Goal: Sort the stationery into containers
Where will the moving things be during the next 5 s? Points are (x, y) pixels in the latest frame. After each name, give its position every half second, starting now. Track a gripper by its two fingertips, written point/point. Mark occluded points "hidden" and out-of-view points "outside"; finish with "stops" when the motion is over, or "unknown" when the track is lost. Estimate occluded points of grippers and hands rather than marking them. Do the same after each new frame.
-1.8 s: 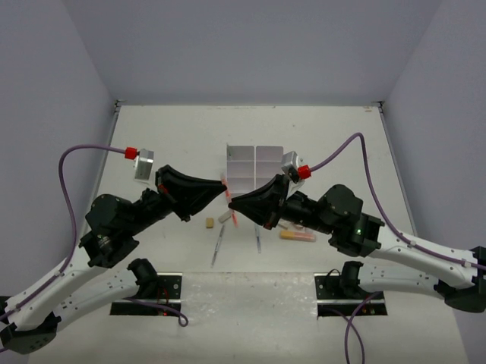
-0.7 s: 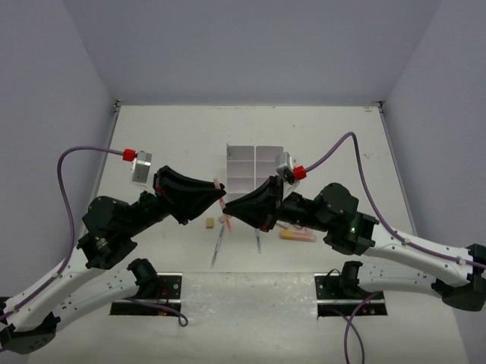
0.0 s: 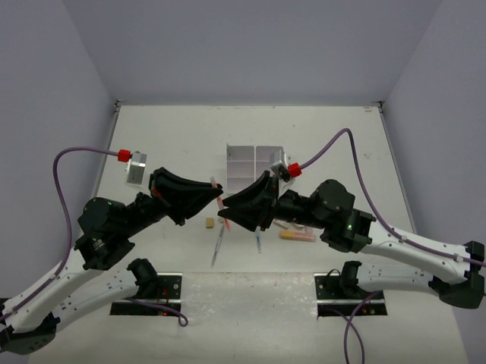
orange pen: (220, 203) (219, 202) (220, 203) (220, 203) (221, 202) (219, 201) (215, 200) (211, 199) (209, 198) (214, 188) (240, 149)
robot's left gripper: (221, 186)/(221, 187) (221, 186)/(221, 187) (221, 173)/(226, 191) (215, 169)/(218, 178) (220, 175)/(221, 175) (218, 170)/(218, 171) (212, 166)/(212, 167) (216, 172)/(216, 173) (215, 168)/(223, 184) (159, 156)/(185, 157) (170, 182)/(201, 185)
robot's right gripper: (218, 211)/(220, 202) (212, 207)/(213, 207) (213, 207)/(213, 206) (213, 209)/(214, 208) (214, 209)/(214, 208) (211, 200)/(211, 199) (206, 193)/(206, 192) (201, 200)/(201, 199) (198, 202)/(198, 201) (214, 183)/(214, 183) (242, 136)/(243, 136)

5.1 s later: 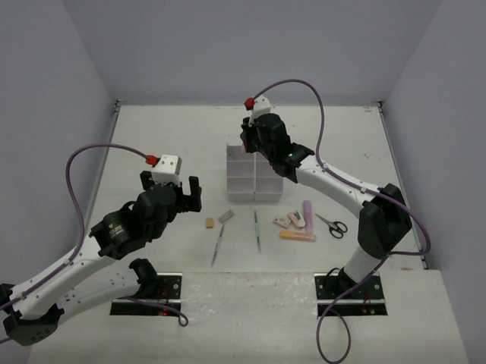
orange pen: (244, 144) (240, 149) (234, 154) stops
blue pen: (257, 231) (257, 231) (257, 231) (257, 231) (257, 231) (257, 231) (257, 231) (257, 231) (260, 226) (251, 155) (242, 114)
robot's left gripper: (169, 184)/(199, 187) (171, 183)/(201, 188) (169, 182)/(200, 187) (167, 181)/(198, 186) (154, 178)/(185, 178) (162, 179)/(192, 181) (166, 179)/(196, 183) (169, 179)/(198, 183) (164, 179)/(194, 181) (147, 179)/(178, 176) (154, 178)/(184, 177)
robot's right gripper: (243, 135)/(244, 135) (240, 140)/(241, 139) (231, 148)/(240, 145) (242, 146)/(254, 142) (236, 203)/(261, 193) (238, 218)/(256, 213) (248, 229)/(259, 227) (255, 227)/(257, 227) (259, 233)/(260, 233) (251, 175)/(252, 174) (240, 115)/(241, 114)

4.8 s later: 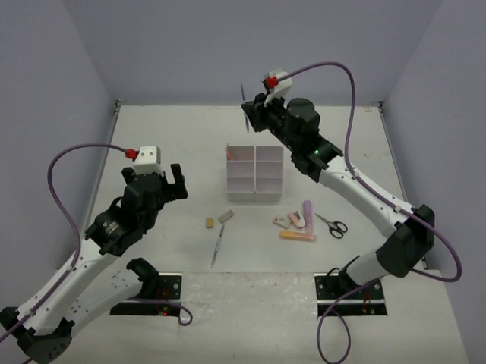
blue pen: (245, 108) (238, 126) (236, 136) (235, 145) (235, 155) (233, 156) (232, 157) (232, 157) (232, 157) (232, 157) hidden
grey pen: (218, 245) (218, 245) (218, 245) (218, 245) (218, 245) (218, 245) (218, 245) (218, 245) (220, 246) (229, 239) (235, 208)
robot's left gripper: (151, 179)/(182, 177) (158, 178)/(188, 178) (163, 179)/(193, 180) (166, 178)/(195, 180) (165, 177)/(195, 179) (161, 176)/(190, 177) (189, 199)/(215, 201) (208, 241)/(230, 247) (217, 244)/(228, 248) (223, 247)/(223, 247) (240, 207)/(240, 207)
robot's right gripper: (244, 105)/(245, 105) (236, 124)/(237, 123) (233, 139)/(234, 138) (233, 142)/(234, 141) (233, 143)/(235, 142) (222, 150)/(231, 145) (278, 186)/(304, 181) (280, 200)/(306, 194) (280, 203)/(304, 196) (282, 201)/(307, 194) (297, 195)/(322, 191)

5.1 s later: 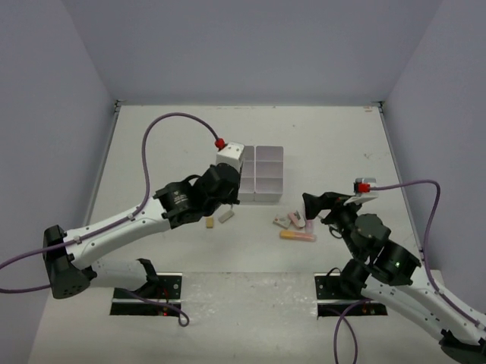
grey pen: (232, 191) (236, 125) (240, 128) (235, 137) (232, 142) (233, 144) (237, 150) (234, 155) stops
robot's left gripper: (237, 184)/(237, 184) (234, 124)/(234, 124) (240, 122)/(240, 122) (235, 136)/(235, 136) (232, 141)/(232, 141) (233, 140)/(233, 140) (233, 144)/(238, 143) (220, 126)/(246, 124) (164, 159)/(195, 154) (157, 185)/(187, 185) (141, 185)/(171, 182)
robot's right gripper: (304, 193)/(330, 192) (305, 193)/(330, 193) (300, 195)/(325, 194) (301, 194)/(326, 193) (300, 194)/(324, 193) (299, 195)/(323, 192) (300, 195)/(324, 192) (298, 195)/(322, 192) (282, 203)/(307, 197) (270, 202)/(286, 194) (243, 201)/(262, 189)

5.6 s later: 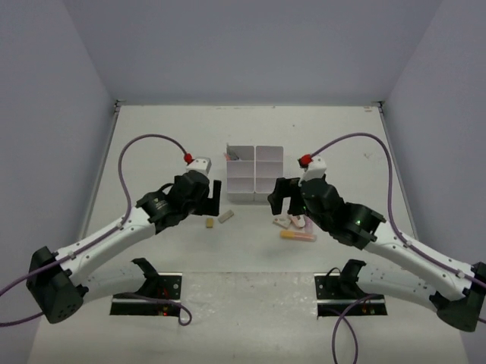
robot's left gripper: (193, 200)/(217, 203) (219, 211)/(228, 214) (221, 215)/(230, 219) (221, 211)/(233, 217) (222, 215)/(232, 220) (230, 216)/(233, 218) (234, 228)/(238, 230) (231, 188)/(236, 190) (224, 154)/(229, 156) (219, 153)/(223, 156) (221, 153)/(224, 156)
robot's right gripper: (269, 197)/(295, 193) (284, 208)/(310, 204) (284, 208)/(310, 203) (283, 208)/(308, 202) (281, 208)/(305, 202) (281, 208)/(305, 201) (282, 208)/(306, 200) (291, 205)/(314, 198) stops

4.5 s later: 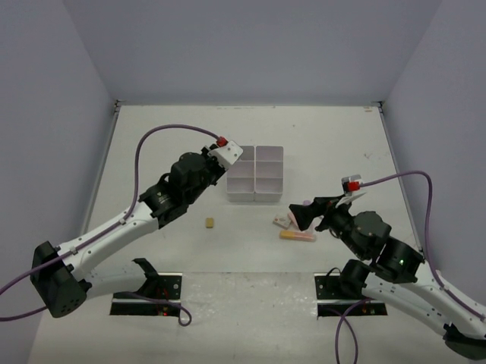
robot's left gripper: (219, 153)/(223, 156) (221, 153)/(224, 157) (234, 162)/(237, 166) (245, 169)/(246, 173) (242, 164)/(244, 170) (241, 160)/(246, 173) (194, 171)/(221, 174) (184, 218)/(210, 217) (192, 224)/(214, 223) (199, 222)/(215, 222) (206, 223)/(212, 223)

